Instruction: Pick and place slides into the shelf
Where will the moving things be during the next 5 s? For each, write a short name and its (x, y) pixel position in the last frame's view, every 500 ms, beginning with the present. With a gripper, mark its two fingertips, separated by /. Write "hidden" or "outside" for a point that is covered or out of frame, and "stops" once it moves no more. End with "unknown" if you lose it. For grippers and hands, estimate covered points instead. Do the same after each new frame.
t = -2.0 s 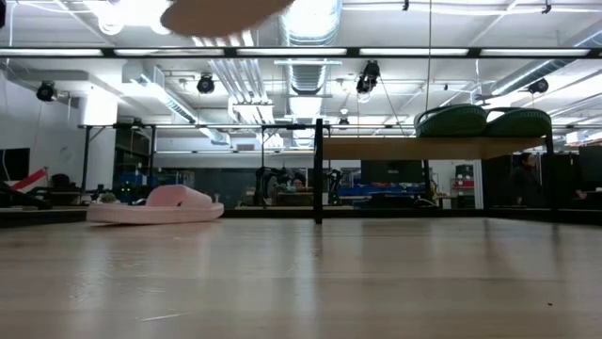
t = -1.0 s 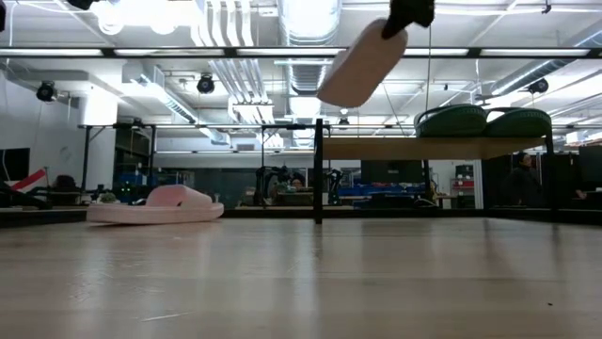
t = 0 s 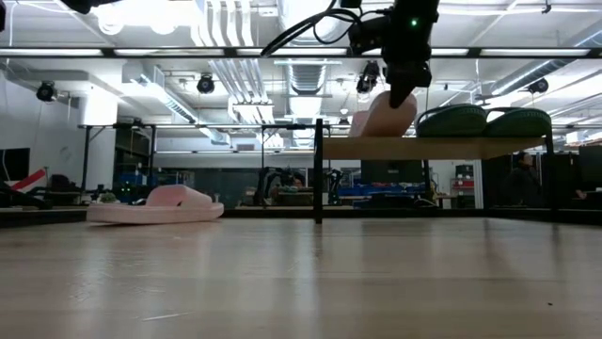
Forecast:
robot's left gripper: outside outside outside (156, 10)/outside (154, 13)/(155, 2) (154, 14)/(154, 3) (154, 16)/(154, 6) (154, 16)/(154, 5) (154, 15)/(154, 5) (154, 15)/(154, 5) (153, 29)/(158, 20)
robot's right gripper: (394, 106)/(394, 101) (396, 104)/(394, 94) (430, 66)/(422, 59) (463, 88)/(453, 81) (459, 103)/(451, 92) (461, 110)/(456, 104) (469, 110)/(467, 108) (473, 107)/(469, 104) (478, 111)/(466, 100) (465, 94)/(457, 86) (386, 65)/(381, 59)

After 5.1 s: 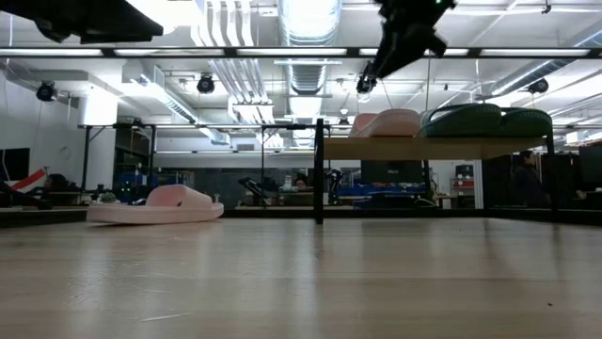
pink slide sandal: (384, 124) (384, 124) (389, 121) (395, 120) (398, 123) (396, 121) (386, 127) (386, 127) (386, 127) (386, 127) (390, 126)
robot's right gripper: (380, 76)/(375, 69) (374, 116)/(369, 108) (375, 118)/(374, 116) (389, 114)/(389, 114) (395, 118)/(394, 116) (395, 107)/(392, 97) (385, 40)/(388, 35) (390, 75)/(385, 70) (378, 108)/(374, 101) (385, 125)/(382, 118) (389, 123)/(389, 123)

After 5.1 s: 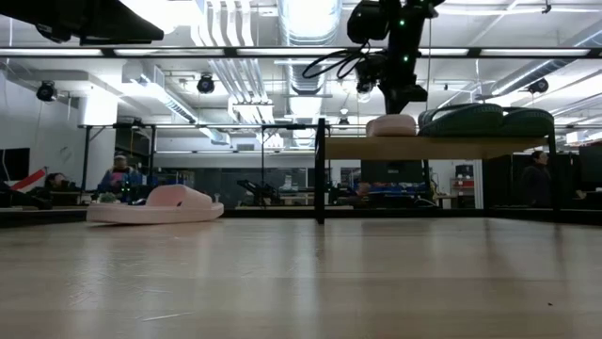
robot's left gripper: (149, 34)/(159, 30) (149, 34)/(159, 30) (149, 34)/(159, 30) (149, 34)/(159, 30) (149, 34)/(158, 30) (149, 34)/(159, 30) (150, 33)/(159, 31) outside (192, 88)/(195, 103) (182, 142)/(178, 162) (171, 166)/(164, 185)
robot's right gripper: (391, 122)/(391, 122) (392, 113)/(392, 113) (393, 114)/(393, 114) (398, 117)/(395, 114) (402, 85)/(405, 79) outside outside outside outside stops

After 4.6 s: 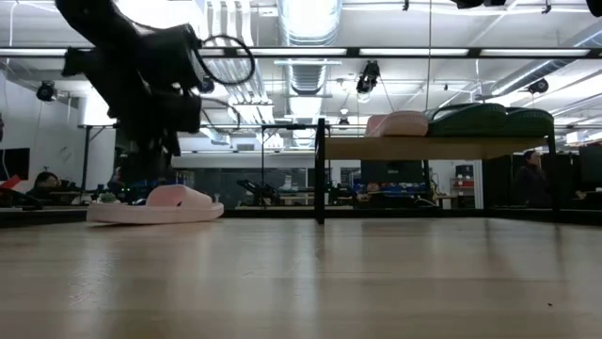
pink slide sandal: (158, 207) (158, 207) (158, 207) (201, 155) (254, 90) (294, 77) (324, 98) (343, 116) (344, 126) stops
robot's left gripper: (180, 148)/(176, 169) (169, 171)/(162, 190) (184, 181)/(179, 197) (189, 173)/(189, 173) (235, 82)/(235, 82) (312, 46)/(312, 46) (334, 75)/(334, 75) (326, 90)/(326, 90) (327, 114)/(327, 114) (332, 116)/(336, 121) (331, 107)/(341, 119)
robot's right gripper: outside outside outside outside outside outside outside/(447, 1) outside/(448, 3) stops

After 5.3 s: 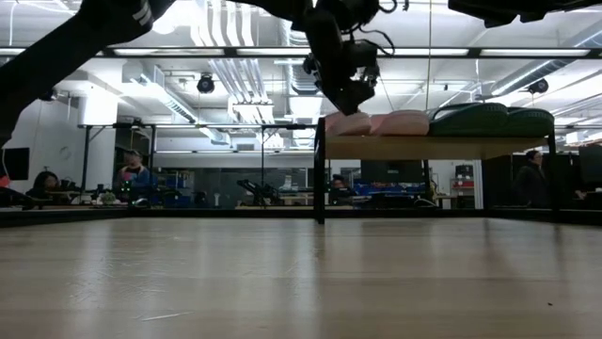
robot's left gripper: (336, 101)/(346, 111) (347, 73)/(355, 75) (341, 79)/(342, 79) (349, 90)/(349, 90) (347, 113)/(347, 113) (342, 122)/(342, 122) (351, 111)/(351, 111) (369, 27)/(369, 26) (394, 11)/(397, 1) outside (204, 34)/(203, 26)

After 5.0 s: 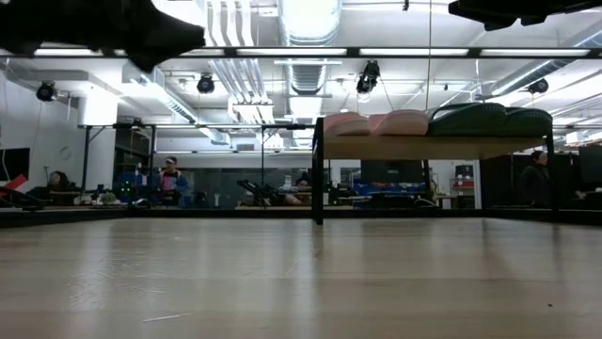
robot's left gripper: (204, 34)/(203, 26) (167, 54)/(164, 48) (156, 86)/(153, 81) (155, 86)/(154, 85) (159, 104)/(158, 103) (159, 105)/(158, 105) (159, 104)/(158, 104) (152, 98)/(150, 97) (144, 88)/(144, 87) (144, 89)/(143, 88) (147, 76)/(147, 75)
robot's right gripper: (457, 5)/(449, 10) (457, 5)/(449, 10) (457, 5)/(449, 10) (463, 2)/(453, 12) (486, 4)/(486, 4) (450, 51)/(450, 51) (490, 49)/(490, 49) (491, 77)/(490, 77) stops

